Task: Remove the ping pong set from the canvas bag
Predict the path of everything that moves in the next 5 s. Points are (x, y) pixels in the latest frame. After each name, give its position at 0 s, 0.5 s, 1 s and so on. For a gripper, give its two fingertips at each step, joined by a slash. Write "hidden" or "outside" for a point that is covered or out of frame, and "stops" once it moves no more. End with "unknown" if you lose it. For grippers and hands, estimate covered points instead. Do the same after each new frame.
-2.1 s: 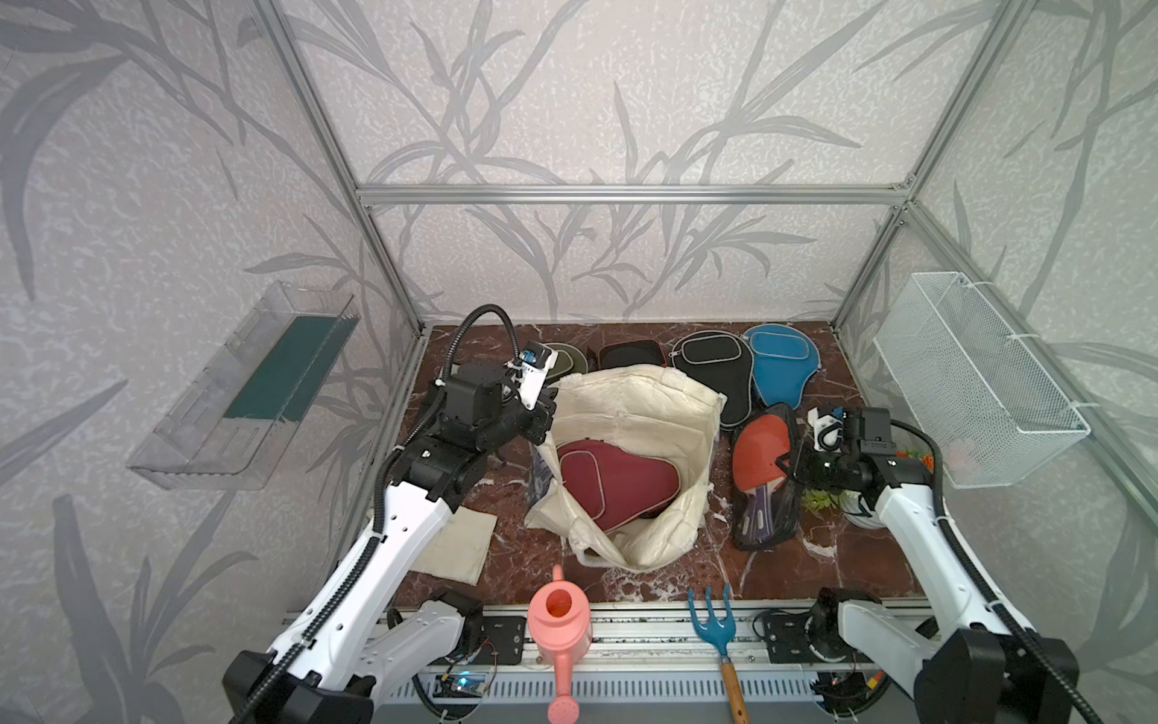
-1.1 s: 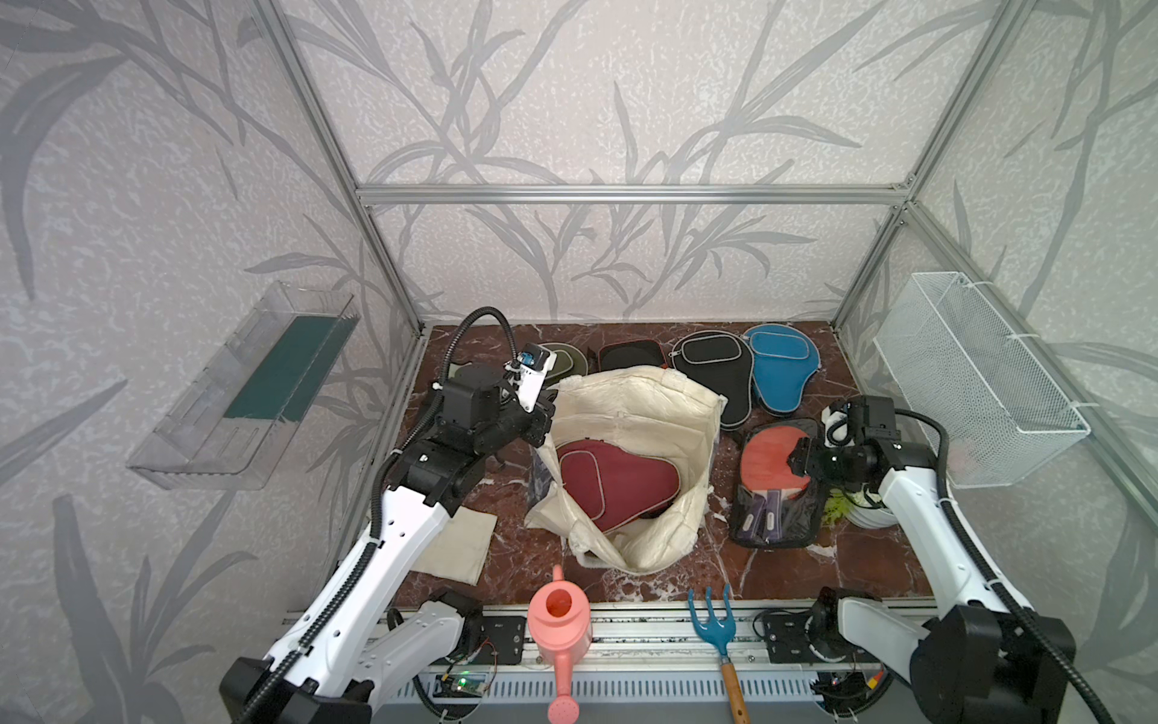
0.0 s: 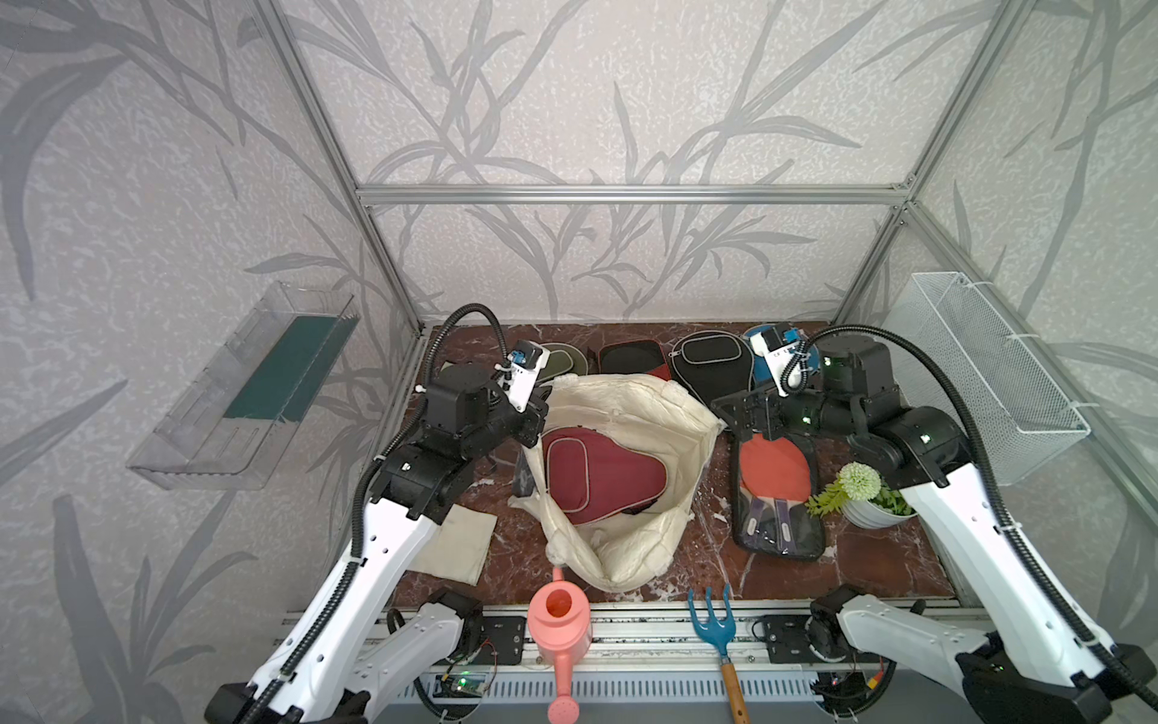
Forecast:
maroon paddle case: (599, 474) (598, 474) (597, 474) (595, 475) (593, 477) (590, 479) (601, 475) (625, 451) (635, 432) (634, 420) (636, 405)
cream canvas bag: (617, 476) (614, 477) (612, 478) (606, 467) (602, 460) (599, 460) (605, 460) (614, 461) (617, 457) (620, 455) (627, 448)
robot's left gripper: (551, 388)/(552, 388) (552, 389)/(553, 390) (552, 392)/(554, 393) (555, 393)/(556, 394) (564, 396)/(565, 397) (565, 396)/(566, 397) (563, 396)/(564, 397) (563, 395)/(564, 395) (566, 394)/(567, 394) (563, 391)/(564, 392) (534, 364)/(576, 388)
robot's right gripper: (712, 405)/(751, 388) (652, 443)/(683, 398) (595, 493)/(612, 444) (599, 476)/(622, 444) (593, 480)/(616, 454) (602, 476)/(609, 468) (621, 472)/(622, 472) (644, 440)/(645, 439) (659, 419)/(660, 418) (665, 408)/(666, 407) (675, 400)/(676, 399)

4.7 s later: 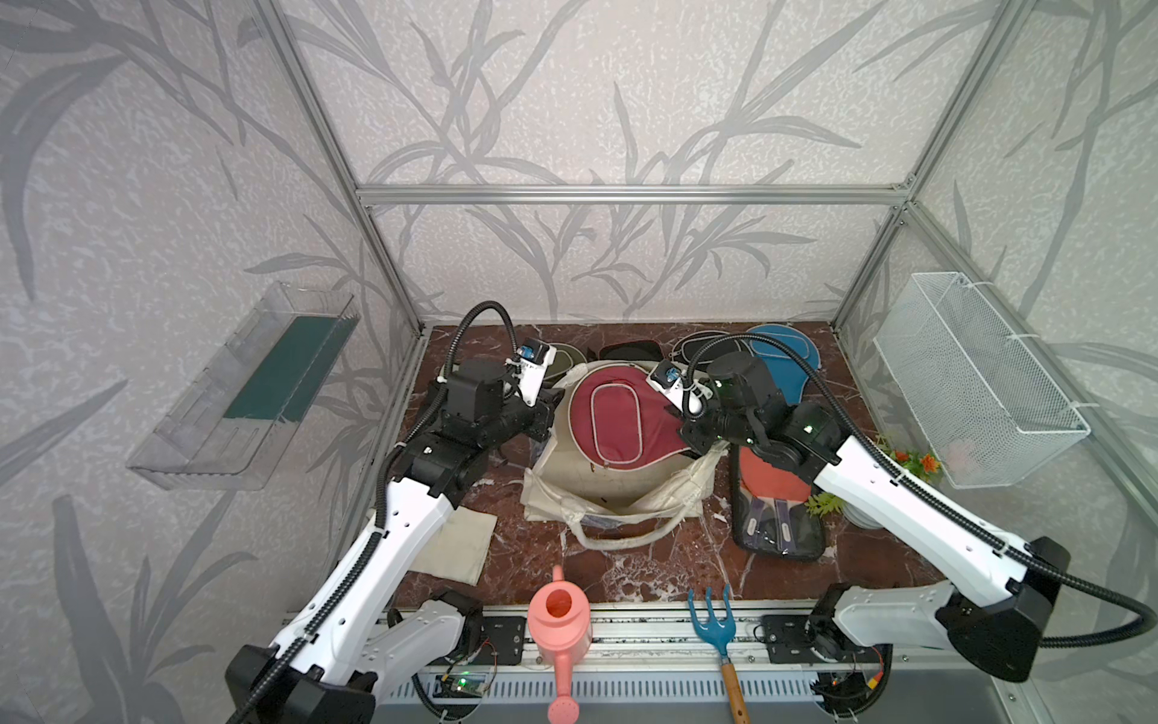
maroon paddle case: (633, 416) (637, 400) (634, 394) (630, 387) (630, 406) (621, 434) (626, 429) (623, 426) (614, 392) (595, 352) (577, 343)
robot's left gripper: (554, 387)/(565, 393) (539, 366)/(582, 393) (555, 372)/(593, 399) (577, 391)/(578, 392) (577, 400)/(580, 403) (584, 409)/(586, 412) (591, 400)/(593, 404) (592, 388)/(594, 392) (522, 340)/(568, 384) (536, 377)/(578, 409) (562, 371)/(574, 383)
robot's right gripper: (667, 406)/(668, 405) (677, 398)/(677, 397) (669, 393)/(670, 392) (670, 385)/(671, 384) (670, 391)/(687, 361) (671, 416)/(679, 372) (660, 444)/(659, 409) (657, 435)/(657, 434) (670, 391)/(671, 388) (636, 371)/(637, 369) (611, 367)/(611, 365)

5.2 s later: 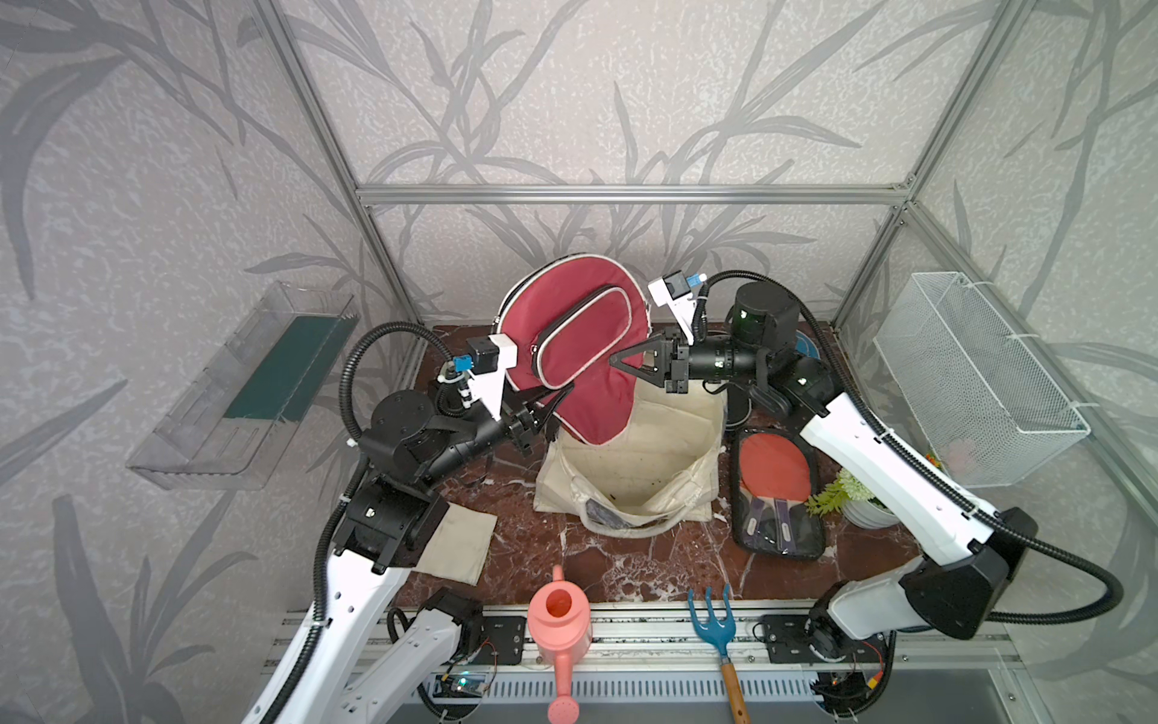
maroon paddle case: (574, 338) (487, 311) (465, 351) (479, 385) (485, 413) (491, 433) (503, 438) stops
cream canvas bag: (631, 436) (631, 436) (631, 436) (633, 435) (645, 433) (654, 433) stops
robot's left gripper: (563, 372)/(569, 378) (487, 348)/(500, 354) (466, 373)/(477, 375) (481, 398)/(490, 398) (481, 433)/(490, 430) (486, 443)/(493, 439) (497, 447)/(503, 441) (498, 447)/(510, 437) (474, 467)/(503, 445) (479, 478)/(507, 455) (457, 445)/(499, 424)
robot's right gripper: (609, 363)/(609, 361) (687, 364)/(728, 339) (719, 416)/(766, 397) (703, 423)/(726, 416) (724, 406)/(724, 406) (740, 407)/(741, 407) (737, 409)/(738, 409) (736, 409)/(737, 409) (734, 409)/(735, 409) (732, 408)/(734, 407) (717, 409)/(748, 398)

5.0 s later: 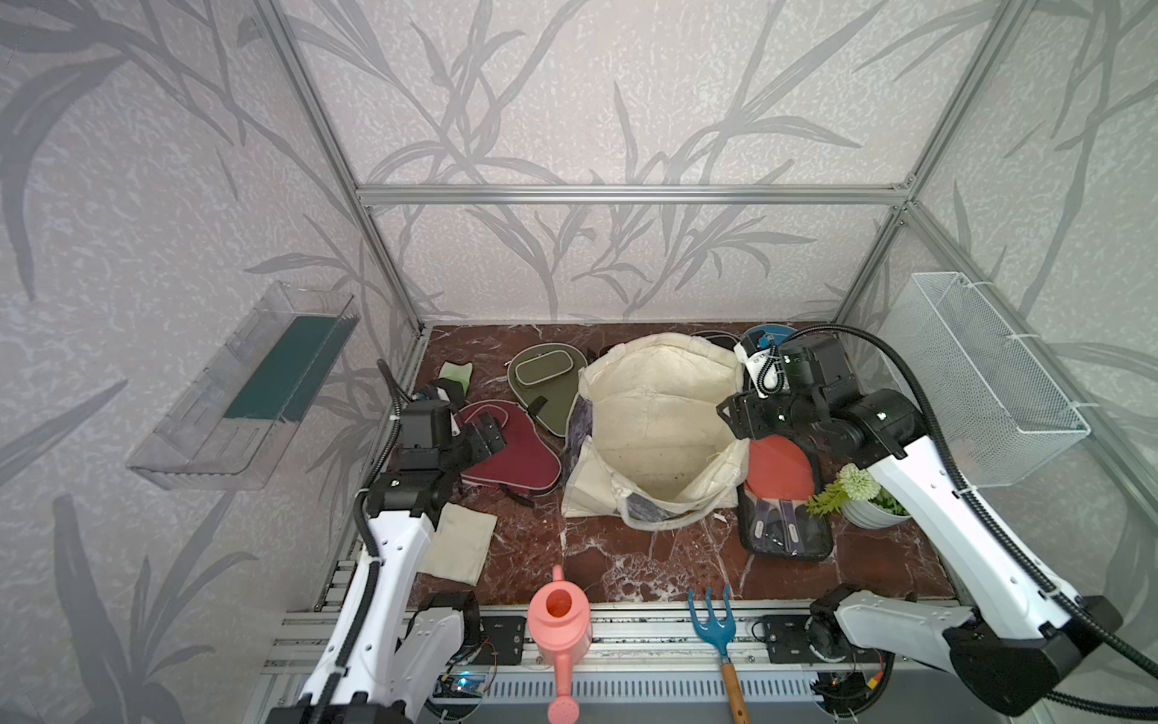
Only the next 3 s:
robot's left gripper: (457, 445)/(499, 424) (429, 406)/(480, 395) (427, 446)/(473, 429) (437, 436)/(480, 423) (445, 430)/(488, 419) stops
robot's right gripper: (718, 409)/(748, 398) (784, 372)/(837, 366) (751, 438)/(794, 434) (745, 426)/(786, 422) (743, 421)/(784, 416) (740, 422)/(781, 415) (740, 439)/(781, 431)

